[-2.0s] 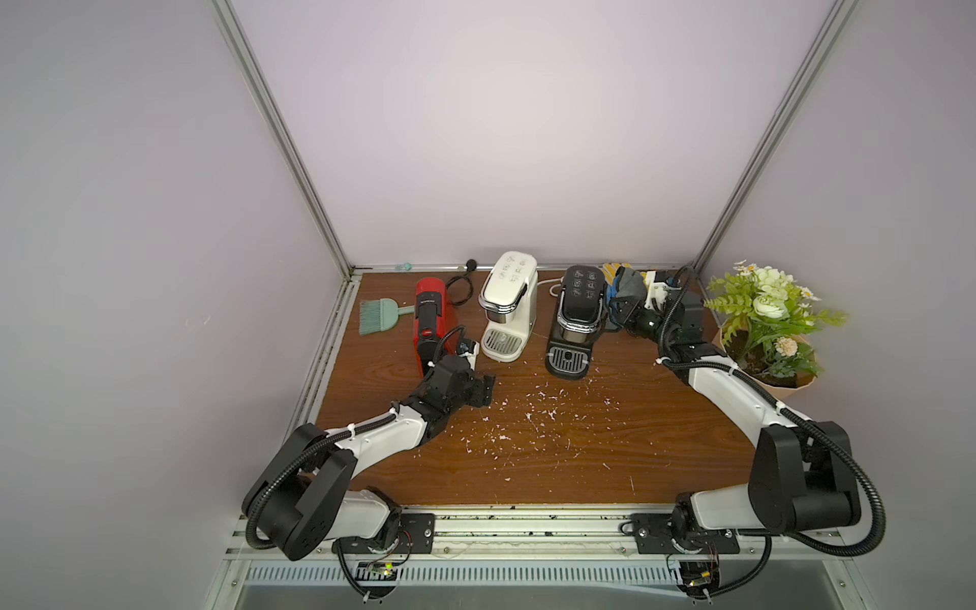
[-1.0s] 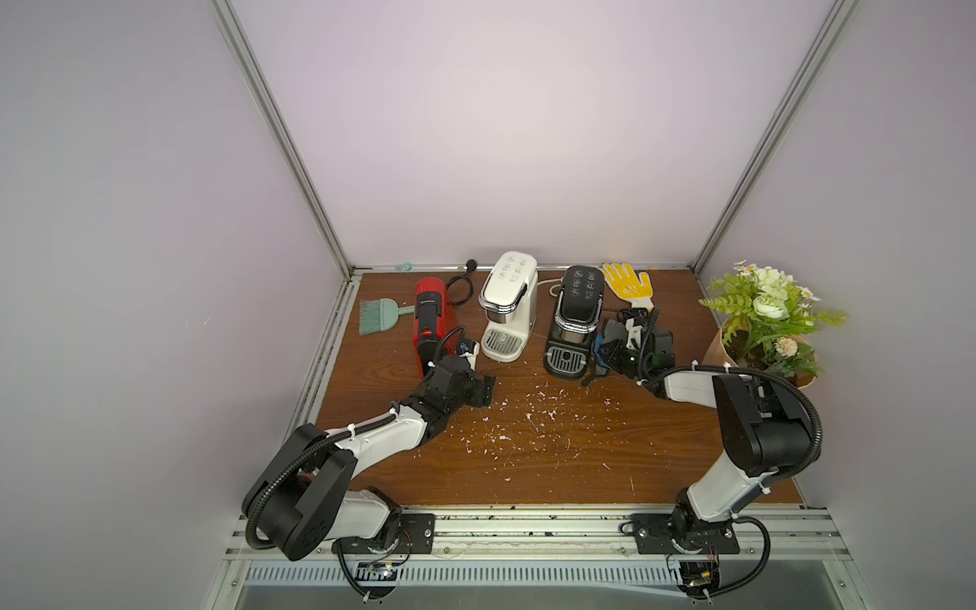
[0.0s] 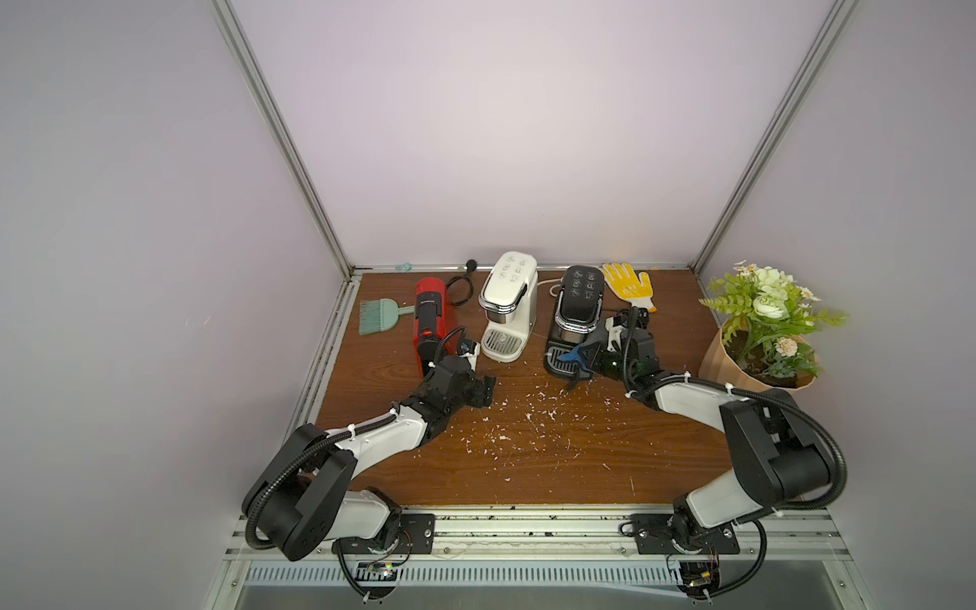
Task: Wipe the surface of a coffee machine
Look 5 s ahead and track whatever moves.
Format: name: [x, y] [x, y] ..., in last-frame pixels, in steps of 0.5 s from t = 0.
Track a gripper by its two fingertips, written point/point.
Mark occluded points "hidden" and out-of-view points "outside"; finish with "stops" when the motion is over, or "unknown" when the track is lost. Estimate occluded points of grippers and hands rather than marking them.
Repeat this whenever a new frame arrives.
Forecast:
blue and grey cloth: [587, 354] [588, 359] [591, 348] [593, 365] [623, 313] [626, 277] [619, 303] [618, 275] [613, 255] [600, 252] [597, 265]
right gripper: [595, 346]/[599, 339] [596, 350]/[600, 343] [599, 339]/[603, 332] [599, 356]/[604, 349] [631, 305]/[637, 299] [634, 271]/[639, 265] [618, 296]/[623, 289] [621, 266]/[627, 259] [619, 244]/[625, 238] [606, 241]/[611, 234] [603, 254]/[607, 247]

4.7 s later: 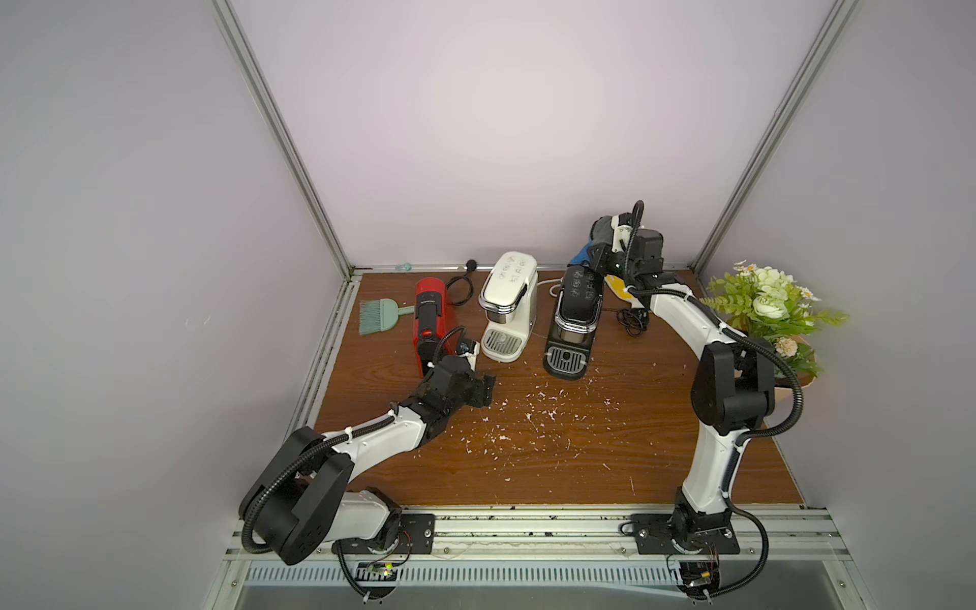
blue and grey cloth: [593, 250] [600, 277] [607, 305] [611, 337] [583, 384] [537, 405] [518, 401] stops
left gripper: [465, 342]/[477, 346] [465, 342]/[477, 346] [465, 342]/[477, 346] [465, 341]/[477, 346] [465, 339]/[477, 344] [462, 337]/[475, 342] [449, 333]/[463, 337] [404, 344]/[419, 341] [369, 357]/[384, 351] [349, 364]/[363, 360] [364, 345]/[378, 343]
right gripper: [599, 239]/[604, 232] [605, 267]/[609, 260] [611, 295]/[615, 287] [614, 327]/[617, 319] [586, 368]/[591, 361] [548, 379]/[559, 368] [585, 339]/[602, 327] [637, 308]/[654, 305] [652, 314]/[669, 315] [673, 326]/[689, 331] [682, 343]/[698, 348]

